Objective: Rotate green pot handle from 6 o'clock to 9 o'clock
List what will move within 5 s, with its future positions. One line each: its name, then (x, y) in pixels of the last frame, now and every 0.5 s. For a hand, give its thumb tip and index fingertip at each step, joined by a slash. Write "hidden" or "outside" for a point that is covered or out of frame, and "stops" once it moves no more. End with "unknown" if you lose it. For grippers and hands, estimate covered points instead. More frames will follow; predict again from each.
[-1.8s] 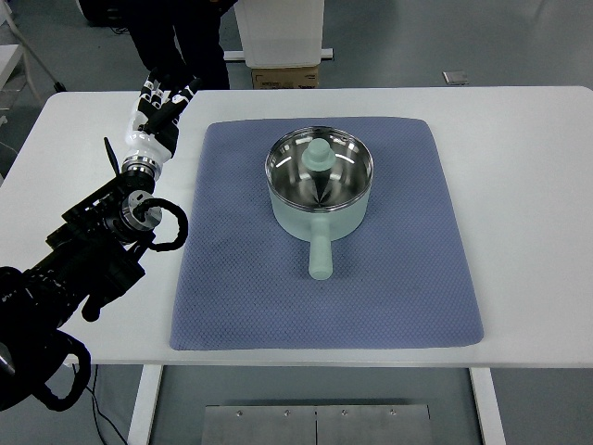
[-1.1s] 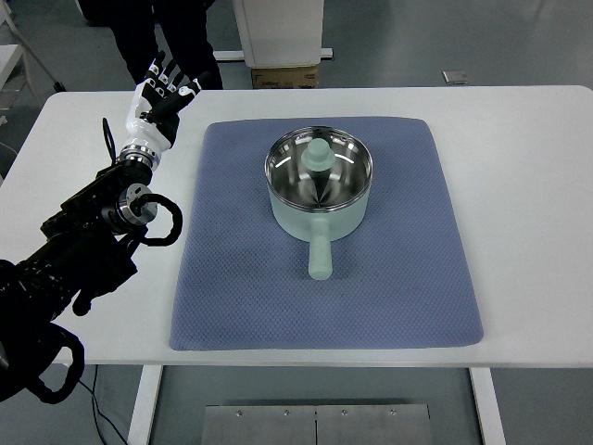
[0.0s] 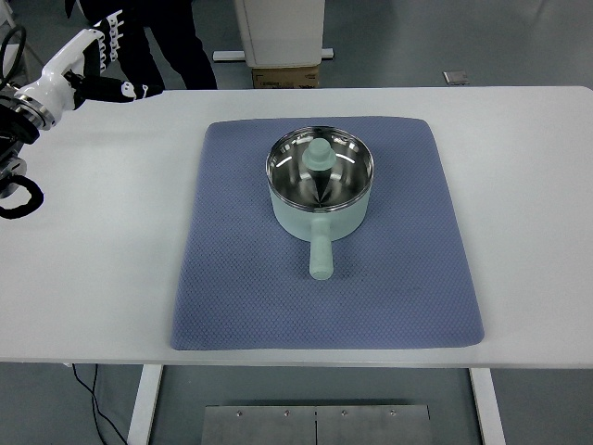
left black and white robot hand: (163, 90)/(139, 15) (176, 127)/(182, 49) (188, 165)/(226, 83) (209, 196)/(274, 116) (238, 220)/(320, 153) (256, 252)/(349, 201) (268, 281)/(365, 245) (274, 299)/(372, 275) (270, 315)/(367, 299) (262, 319)/(357, 303) (254, 311)/(348, 295)

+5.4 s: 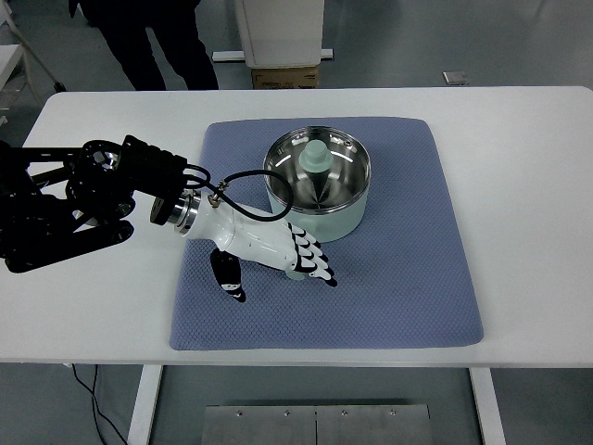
mint green lidded pot: (316, 189) (315, 188) (314, 188) (313, 188) (312, 187) (308, 187) (305, 186) (301, 185) (297, 184) stops
left black and white robot hand: (244, 301)/(336, 285) (237, 291)/(329, 278) (231, 281)/(322, 273) (225, 273)/(315, 268) (219, 264)/(308, 264) (206, 258)/(295, 258) (192, 253)/(280, 252) (172, 244)/(259, 241) (150, 233)/(237, 229) (145, 215)/(229, 195) (153, 192)/(230, 146)

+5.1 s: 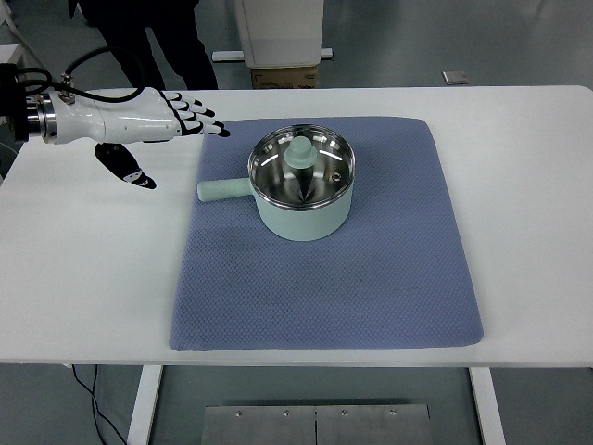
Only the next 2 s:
left black and white robot hand: (155, 186)/(230, 134) (164, 133)/(185, 64) (173, 86)/(147, 10) (177, 68)/(143, 34) (181, 72)/(150, 65)

